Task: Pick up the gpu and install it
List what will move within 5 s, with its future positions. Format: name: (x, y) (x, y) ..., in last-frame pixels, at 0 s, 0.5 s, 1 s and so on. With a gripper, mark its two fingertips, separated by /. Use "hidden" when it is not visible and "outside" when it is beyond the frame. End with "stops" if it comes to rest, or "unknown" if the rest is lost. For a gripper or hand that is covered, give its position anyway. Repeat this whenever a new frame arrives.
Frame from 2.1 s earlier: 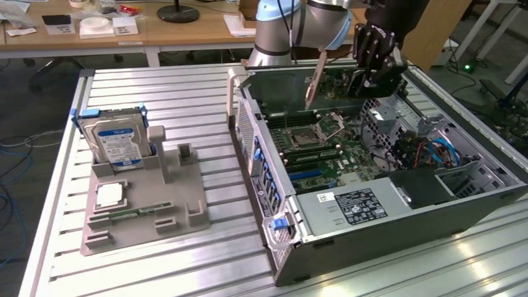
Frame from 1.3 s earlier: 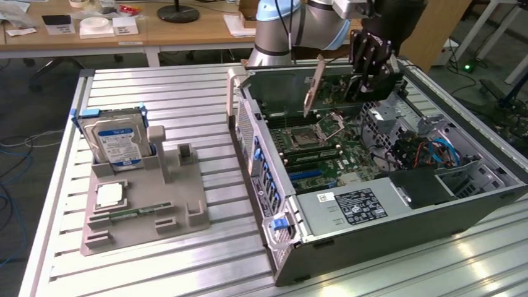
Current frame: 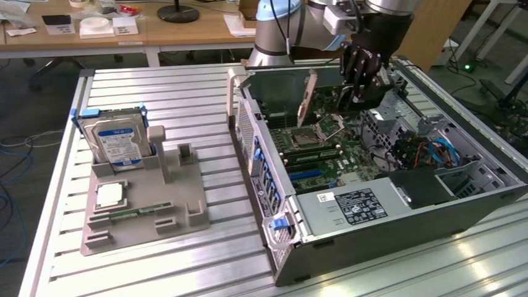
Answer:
graphics card with metal bracket: (342, 100) (339, 103) (335, 108) (332, 112) (330, 116) (328, 120) (326, 123) (323, 126) (321, 130) (318, 133) (318, 134)
gripper: (345, 103)/(350, 109) (342, 106)/(347, 112) (338, 110)/(342, 117) (336, 114)/(340, 120) (334, 118)/(337, 124) (333, 121)/(336, 128) (328, 125)/(331, 131) (324, 128)/(327, 135) (322, 131)/(326, 138) (321, 134)/(325, 140) (322, 136)/(325, 143)

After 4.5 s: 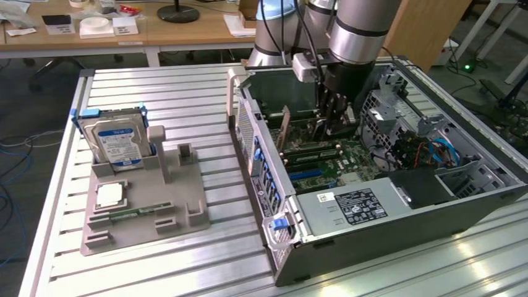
graphics card with metal bracket: (318, 133) (318, 134) (317, 136) (317, 137) (316, 139) (315, 140) (315, 141) (314, 143) (314, 144) stops
gripper: (321, 134)/(325, 140) (322, 136)/(325, 143) (322, 137)/(325, 144) (321, 139)/(324, 146) (320, 140)/(324, 147) (321, 141)/(324, 148) (319, 142)/(322, 149) (318, 144)/(322, 151) stops

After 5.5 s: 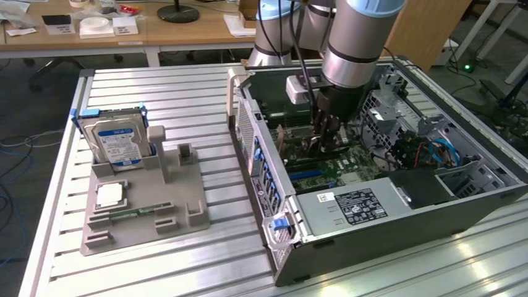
graphics card with metal bracket: (312, 148) (312, 150) (311, 152) (311, 154) (311, 155) (310, 156) stops
gripper: (316, 149)/(320, 156) (315, 152)/(319, 159) (315, 154)/(318, 161) (315, 156)/(318, 163) (314, 157)/(317, 164) (312, 158)/(316, 165) (312, 159)/(315, 166) stops

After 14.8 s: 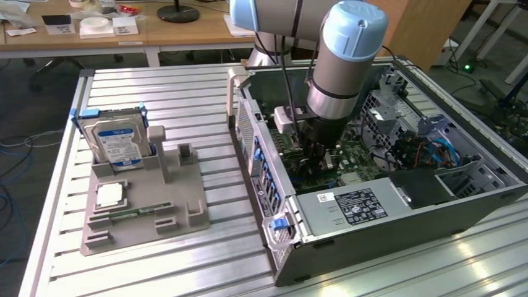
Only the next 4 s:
gripper: (304, 171)/(307, 178) (304, 171)/(307, 178) (305, 167)/(309, 177) (307, 162)/(311, 172) (309, 155)/(314, 165) (311, 149)/(316, 159) (312, 151)/(315, 157) stops

